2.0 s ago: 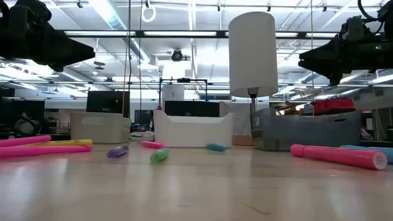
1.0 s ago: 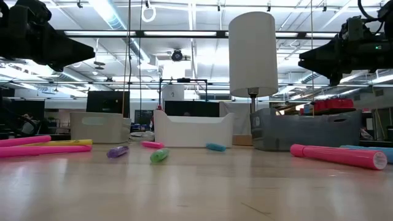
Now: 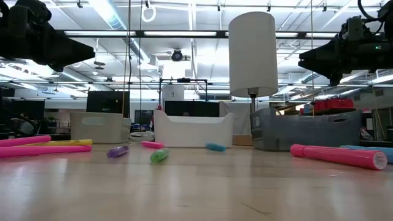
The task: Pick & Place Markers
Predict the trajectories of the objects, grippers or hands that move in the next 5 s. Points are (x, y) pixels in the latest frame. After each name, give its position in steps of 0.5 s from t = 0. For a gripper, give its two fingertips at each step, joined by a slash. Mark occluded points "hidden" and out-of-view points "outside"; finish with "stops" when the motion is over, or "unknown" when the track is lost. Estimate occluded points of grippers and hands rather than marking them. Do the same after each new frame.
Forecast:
robot's right gripper: (298, 57)/(297, 63) (298, 57)/(297, 63) (298, 57)/(297, 63) (298, 57)/(297, 63) (298, 57)/(297, 63) (298, 57)/(297, 63) (298, 56)/(297, 62) (298, 50)/(299, 56) (298, 43)/(301, 49) (293, 23)/(296, 33) (295, 22)/(301, 34)

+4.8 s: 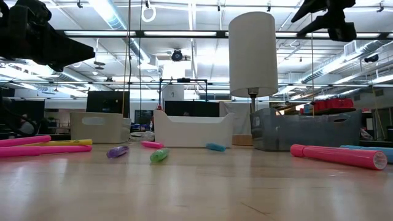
robot's right gripper: (292, 23)/(297, 34) (304, 6)/(312, 20) outside outside outside/(323, 2) (307, 4)/(322, 12) (316, 40)/(331, 47) (323, 81)/(339, 84) (322, 114)/(338, 115) (335, 148)/(352, 148) (336, 161)/(354, 161)

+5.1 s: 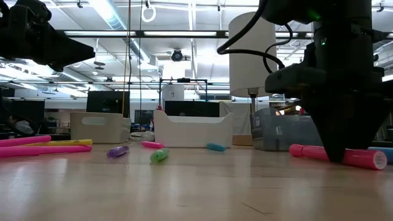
red marker: (337, 157) (335, 157) (324, 139) (302, 103) (263, 71) (224, 40) (190, 7) hidden hidden hidden hidden
robot's left gripper: (95, 54)/(93, 50) (95, 54)/(93, 50) (95, 54)/(93, 50) (95, 54)/(93, 50) (95, 54)/(93, 50) (95, 54)/(93, 50) (95, 54)/(93, 50) (95, 54)/(93, 50) (95, 53)/(92, 49) (92, 24)/(86, 14) outside
robot's right gripper: (337, 161)/(353, 161) (337, 161)/(342, 161) (330, 146)/(335, 146) (308, 104)/(311, 106) (273, 71)/(275, 74) (224, 46)/(224, 50) (188, 7)/(189, 11) outside outside outside outside

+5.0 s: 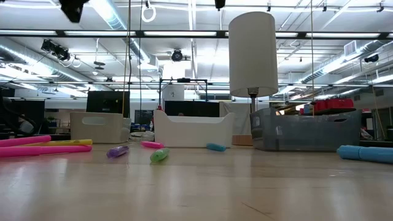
red marker: hidden hidden hidden hidden hidden hidden hidden hidden (87, 2) (57, 10) (64, 25)
robot's left gripper: outside outside outside outside outside outside outside outside (93, 4)/outside (44, 20)/(52, 18) (67, 39)/(74, 38)

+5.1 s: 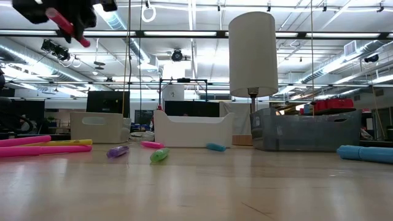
red marker: (68, 28) (82, 53) (92, 75) (95, 92) (97, 109) (101, 120) hidden hidden hidden hidden hidden
robot's left gripper: (74, 44)/(81, 42) (88, 64)/(93, 63) (95, 88)/(100, 88) (97, 101)/(102, 101) (96, 115)/(101, 116) (96, 124)/(102, 125) (95, 124)/(109, 124) (109, 104)/(120, 101) (134, 65)/(141, 58) (150, 12)/outside outside

